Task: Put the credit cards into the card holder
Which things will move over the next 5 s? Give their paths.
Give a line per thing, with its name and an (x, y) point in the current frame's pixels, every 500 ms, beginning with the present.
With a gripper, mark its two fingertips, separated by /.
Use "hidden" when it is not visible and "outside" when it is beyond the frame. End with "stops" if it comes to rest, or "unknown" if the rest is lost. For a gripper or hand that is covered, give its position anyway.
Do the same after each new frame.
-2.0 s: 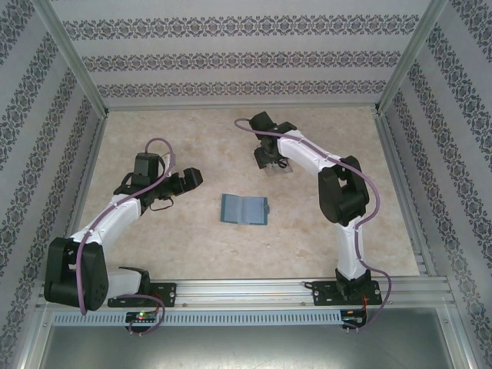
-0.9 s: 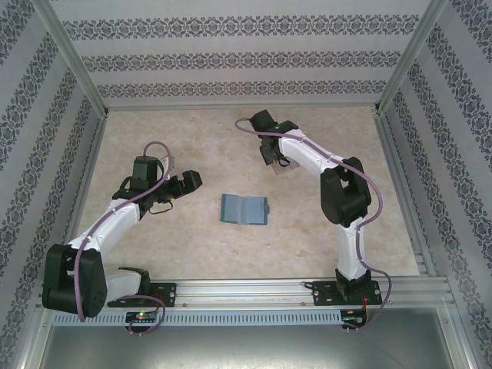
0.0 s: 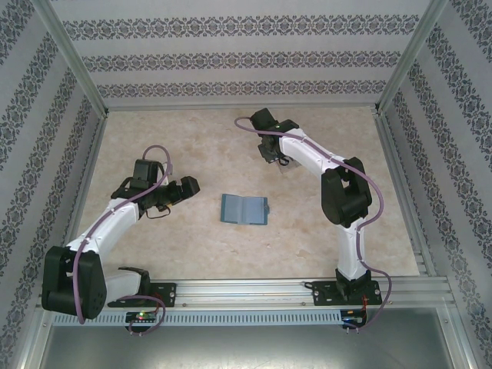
orange credit card: hidden (280, 158) hidden hidden (258, 197) (250, 207) (249, 210) (246, 208) stops
robot's left gripper: (177, 199)/(197, 189) (179, 203)/(199, 193) (179, 203)/(200, 193) (184, 202)/(203, 192) (206, 207)/(220, 204) (216, 216)/(225, 214) (220, 220)/(222, 219) stops
robot's right gripper: (277, 153)/(281, 151) (280, 150)/(287, 147) (280, 149)/(281, 149) (275, 153)/(276, 152) (268, 185)/(268, 185) (258, 208)/(258, 208) (259, 211)/(259, 211) (255, 209)/(256, 209) (253, 211)/(254, 212) (257, 209)/(257, 209) (249, 213)/(251, 213)

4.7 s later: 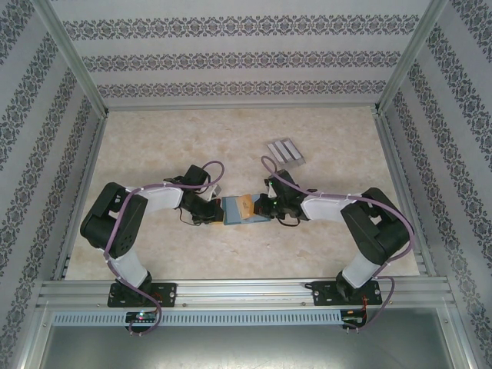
orange credit card: (245, 207) (243, 208) (240, 210) (239, 211) (238, 211) (234, 209) (231, 208) (230, 205) stops
robot's left gripper: (223, 222)/(223, 221) (223, 221)/(223, 221) (221, 221)/(224, 220) (213, 203)/(222, 203) (206, 204)/(217, 205) (207, 201)/(218, 201) (208, 197)/(217, 198) (204, 196)/(212, 196) (191, 195)/(201, 194) (191, 197)/(204, 195) (206, 200)/(220, 200)
robot's right gripper: (255, 211)/(255, 211) (249, 213)/(250, 213) (242, 215)/(245, 216) (255, 199)/(265, 199) (253, 211)/(265, 209) (254, 217)/(263, 217) (239, 216)/(249, 215) (228, 213)/(235, 213) (213, 200)/(220, 200) (221, 189)/(232, 189) (238, 210)/(254, 218)

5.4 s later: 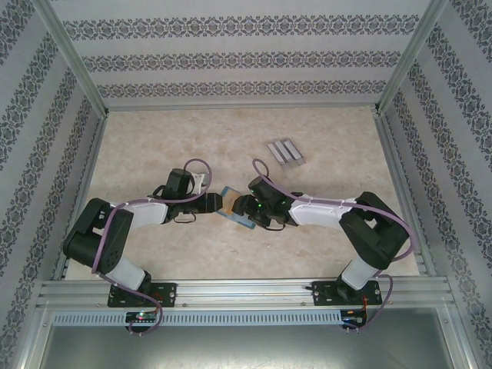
clear plastic card stand: (286, 153) (286, 153) (286, 153) (286, 153) (286, 153) (286, 154) (288, 154) (290, 154) (291, 153) (293, 151) (301, 149)
orange credit card: hidden hidden hidden hidden hidden hidden (283, 158) (285, 158) hidden hidden (274, 139)
robot's left gripper: (215, 203)/(224, 203) (219, 202)/(220, 202) (195, 193)/(206, 190) (214, 200)/(228, 198) (221, 205)/(234, 204) (236, 211)/(247, 212) (212, 191)/(229, 195) (200, 194)/(219, 198) (200, 196)/(218, 199) (202, 198)/(217, 201) (210, 200)/(221, 202)
robot's right gripper: (236, 210)/(249, 217) (229, 192)/(239, 199) (223, 175)/(233, 183) (262, 159)/(275, 164) (269, 153)/(285, 151) (275, 157)/(291, 151) (281, 151)/(296, 145) (283, 152)/(295, 145) (286, 151)/(298, 143) (291, 148)/(291, 148) (278, 140)/(278, 139)

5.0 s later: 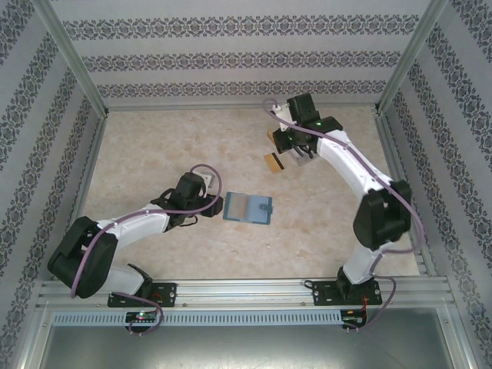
orange credit card: (274, 139) (275, 167) (263, 194) (254, 207) (252, 209) (254, 209) (251, 208) (248, 206) (244, 206) (241, 206) (237, 207)
robot's left gripper: (210, 200)/(220, 202) (213, 206)/(224, 207) (214, 205)/(225, 207) (220, 207)/(227, 207) stops
robot's right gripper: (278, 140)/(278, 139) (282, 164)/(282, 164) (266, 207)/(267, 207) (257, 206)/(257, 206) (257, 208)/(258, 208) (259, 210)/(259, 210) (256, 208)/(256, 208) (249, 207)/(253, 210) (247, 206)/(248, 206) (246, 204)/(252, 208) (241, 207)/(244, 207)

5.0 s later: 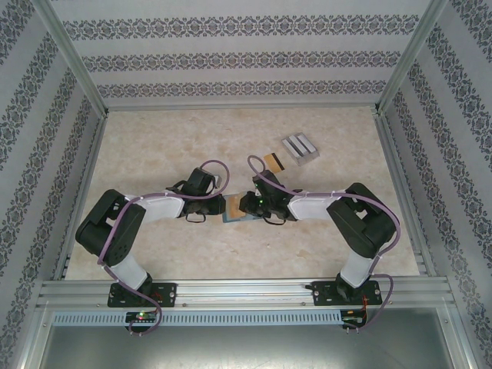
robot's right gripper: (241, 207)/(243, 207) (237, 209)/(243, 210) (236, 209)/(237, 209) (234, 206)/(239, 206) (237, 211)/(239, 211) (238, 212)/(244, 211) (253, 216)/(261, 216) (248, 213)/(253, 213) (246, 212)/(251, 212) (235, 208)/(241, 208) (218, 208)/(226, 207)

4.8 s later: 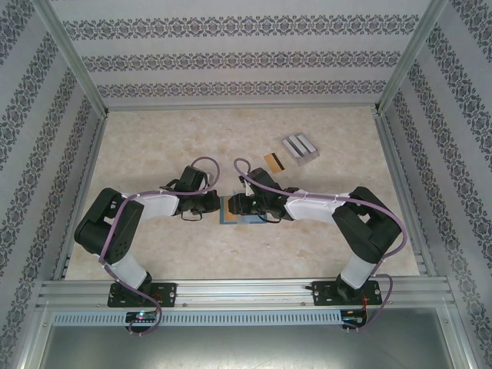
clear plastic card stand: (301, 149) (301, 149) (301, 149) (301, 149) (301, 149) (302, 149) (303, 149) (304, 148) (306, 147) (308, 146) (311, 145)
robot's left gripper: (218, 205)/(219, 205) (205, 204)/(211, 202) (192, 200)/(207, 197) (187, 196)/(204, 195) (186, 195)/(204, 194) (186, 196)/(204, 195) (185, 196)/(203, 195) (183, 196)/(202, 194) (184, 196)/(203, 194) (186, 196)/(204, 194) (190, 196)/(208, 195)
robot's right gripper: (230, 207)/(237, 207) (221, 198)/(230, 196) (275, 147)/(289, 146) (281, 146)/(298, 138) (294, 145)/(307, 137) (298, 145)/(311, 137) (300, 149)/(312, 143) (303, 148)/(313, 143) (305, 146)/(313, 142) (308, 142)/(309, 142) (293, 143)/(293, 143)

